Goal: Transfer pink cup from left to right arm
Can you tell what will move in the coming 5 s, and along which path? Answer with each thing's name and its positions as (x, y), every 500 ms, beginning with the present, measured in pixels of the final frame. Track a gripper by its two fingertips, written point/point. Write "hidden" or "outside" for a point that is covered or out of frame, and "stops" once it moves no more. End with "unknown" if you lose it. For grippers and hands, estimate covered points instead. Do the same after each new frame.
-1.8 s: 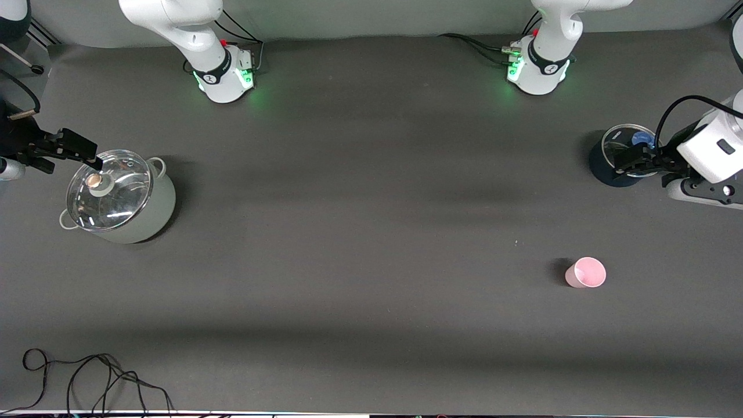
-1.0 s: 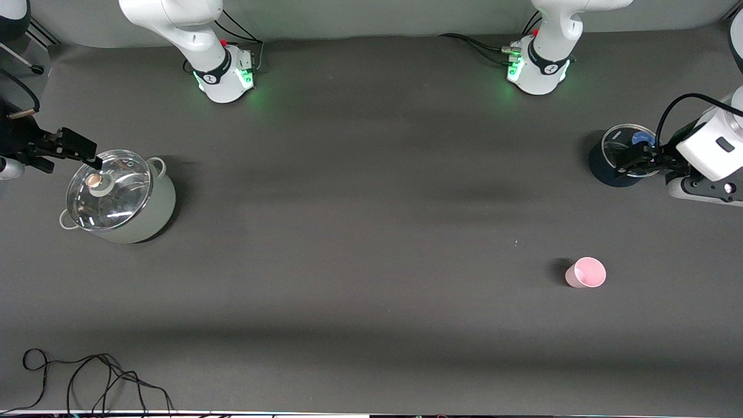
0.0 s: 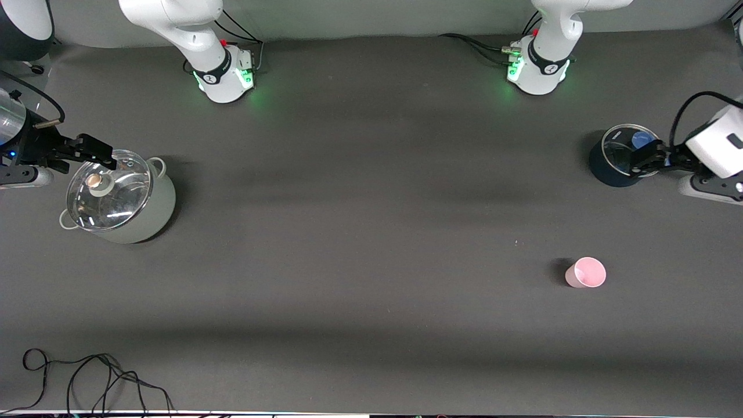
pink cup: (585, 273) (585, 273) (585, 273) (585, 273) (585, 273) (585, 273) (585, 273) (586, 275) (588, 283) (545, 276) (481, 252)
robot's left gripper: (631, 176)/(681, 186) (685, 201)/(732, 228) (695, 230)/(722, 265) (658, 246)/(676, 279) (612, 252)/(629, 283) (585, 258)/(603, 287) (571, 261)/(588, 290) (568, 267)/(579, 287) (571, 276)/(583, 297) (532, 269)/(543, 292) (458, 241)/(470, 266)
robot's right gripper: (70, 169)/(113, 166) (70, 169)/(113, 166) (75, 169)/(118, 166) (74, 169)/(117, 166) (69, 169)/(113, 166) (72, 172)/(115, 169) (72, 172)/(115, 169) (72, 172)/(115, 169) (72, 172)/(115, 170) (68, 172)/(111, 171) (82, 152)/(113, 166)

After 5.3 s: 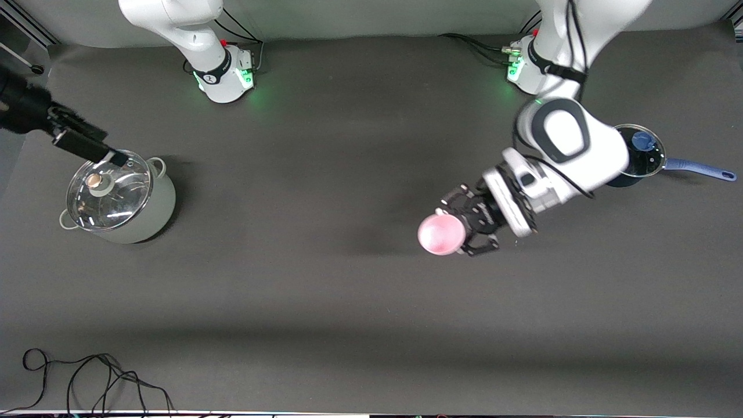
pink cup: (441, 235) (382, 186) (378, 182) (378, 183) (378, 183) (378, 183) (376, 182) (371, 184) (351, 196) (292, 207) (213, 212)
robot's left gripper: (425, 225)/(438, 251) (375, 184)/(388, 210) (370, 180)/(384, 206) (370, 181)/(385, 206) (370, 181)/(386, 207) (371, 182)/(386, 207) (369, 181)/(385, 206) (368, 180)/(383, 205) (370, 174)/(394, 211) (393, 194)/(419, 231) (444, 192)/(461, 229)
robot's right gripper: (107, 139)/(126, 161) (203, 108)/(219, 140) (281, 104)/(298, 138) (333, 123)/(351, 157) (340, 141)/(358, 176) (351, 146)/(370, 179) (358, 163)/(367, 178) (360, 172)/(362, 174) (343, 185)/(344, 187) (284, 195)/(285, 196) (196, 201)/(197, 202)

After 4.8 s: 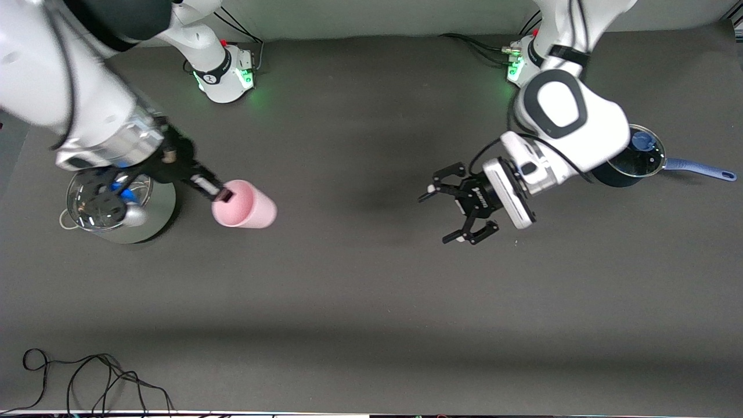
pink cup: (244, 206) (176, 220) (152, 238) (173, 245) (195, 252) (215, 258) stops
robot's left gripper: (417, 203)/(440, 240) (492, 172)/(505, 208) (559, 161)/(585, 189) (608, 167)/(651, 181) (624, 177)/(673, 180) (614, 179)/(663, 183) (611, 180)/(660, 184) (616, 180)/(663, 184) stops
robot's right gripper: (230, 196)/(231, 197) (158, 214)/(160, 214) (133, 234)/(135, 235) (168, 249)/(169, 250) (188, 253)/(190, 254) (196, 253)/(200, 255) (193, 253)/(201, 256) (167, 250)/(190, 256) (110, 215)/(146, 221) (67, 182)/(107, 190) (71, 179)/(111, 187)

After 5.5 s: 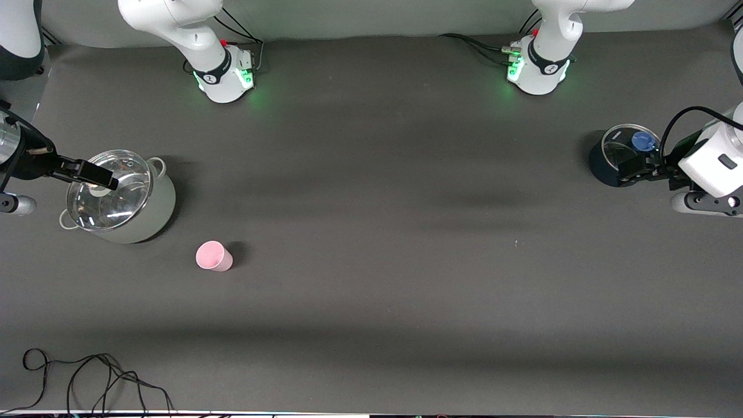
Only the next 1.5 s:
robot's right gripper: (74, 178)/(114, 185) (73, 169)/(114, 175) (65, 161)/(107, 163) (73, 160)/(116, 161)

